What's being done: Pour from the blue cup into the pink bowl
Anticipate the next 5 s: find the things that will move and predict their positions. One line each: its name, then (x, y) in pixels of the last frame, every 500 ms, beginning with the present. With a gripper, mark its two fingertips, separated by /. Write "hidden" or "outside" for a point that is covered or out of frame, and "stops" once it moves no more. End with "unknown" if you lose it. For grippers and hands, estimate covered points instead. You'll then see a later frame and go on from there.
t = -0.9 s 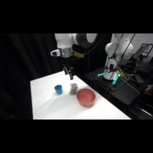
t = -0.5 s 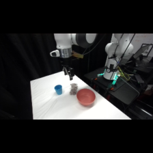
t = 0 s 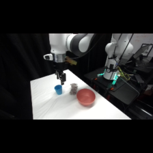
blue cup: (59, 90) (59, 90) (59, 90) (59, 90) (59, 90) (59, 88) (59, 84) (65, 84) (79, 90) (89, 92) (89, 85)
gripper: (58, 79)/(62, 84) (57, 84)/(60, 90) (58, 85)/(61, 91) (59, 87)/(61, 93) (60, 90)/(61, 93) (59, 91)/(59, 91) (59, 85)/(59, 85) (64, 85)/(65, 85) (82, 91)/(82, 91) (93, 91)/(94, 91) (91, 83)/(91, 82)

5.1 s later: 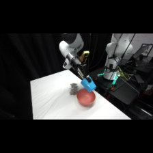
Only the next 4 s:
blue cup: (88, 84) (86, 84) (78, 85) (70, 87) (62, 88) (63, 93) (64, 97) stops
gripper: (90, 82)/(90, 82) (88, 81)/(88, 81) (79, 82)/(80, 82) (70, 83)/(71, 83) (63, 89)/(63, 90) (63, 95)/(63, 95) (65, 98)/(65, 99) (64, 99)/(64, 99) (63, 93)/(65, 100)

